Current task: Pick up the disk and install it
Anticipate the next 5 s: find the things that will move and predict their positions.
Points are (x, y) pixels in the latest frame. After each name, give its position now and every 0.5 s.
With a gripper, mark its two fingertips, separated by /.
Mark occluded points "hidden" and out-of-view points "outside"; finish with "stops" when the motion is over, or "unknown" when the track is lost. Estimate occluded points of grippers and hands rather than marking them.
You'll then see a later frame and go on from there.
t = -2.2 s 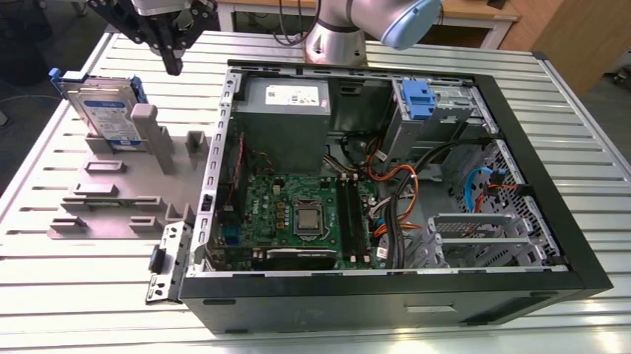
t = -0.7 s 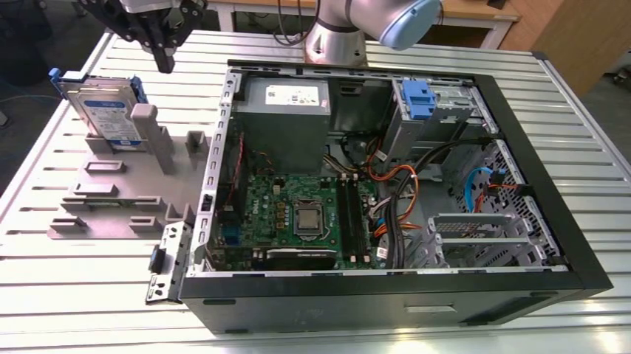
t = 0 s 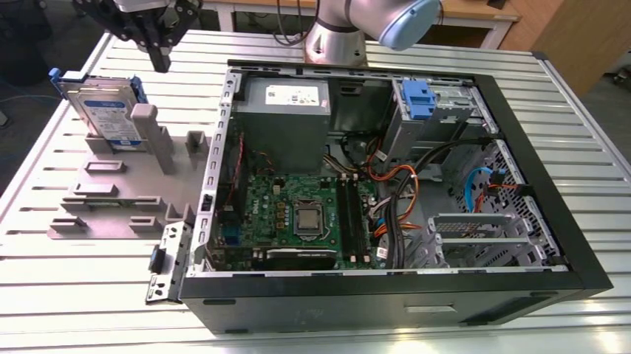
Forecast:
gripper: (168, 69)/(168, 69) (166, 69)/(165, 69) (163, 68)/(163, 68) (161, 68)/(160, 68) (155, 67)/(154, 67) (150, 66)/(149, 66) (146, 65)/(145, 65) (142, 64)/(142, 64) (139, 63)/(139, 63) (135, 61)/(135, 61) (134, 61)/(134, 61)

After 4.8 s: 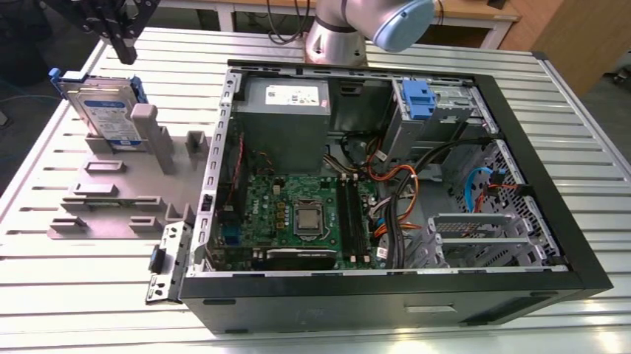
gripper: (134, 61)/(134, 61) (134, 61)/(134, 61) (133, 61)/(133, 61) (131, 59)/(130, 59) (124, 57)/(124, 56) (119, 56)/(119, 56) (118, 56)/(118, 56) (118, 56)/(118, 56) (116, 56)/(116, 56) (110, 55)/(109, 55) (102, 53)/(102, 53)

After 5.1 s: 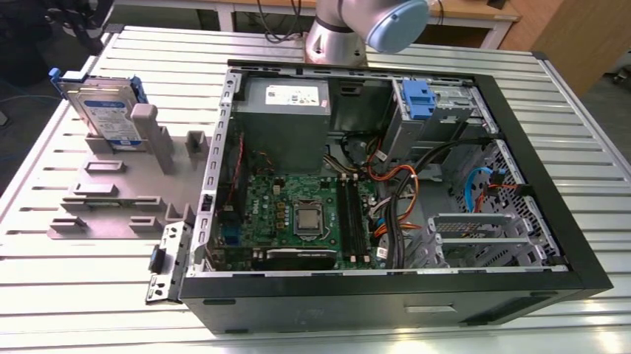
gripper: (100, 53)/(100, 53) (88, 51)/(87, 51) (77, 52)/(77, 52) (71, 53)/(71, 53) stops

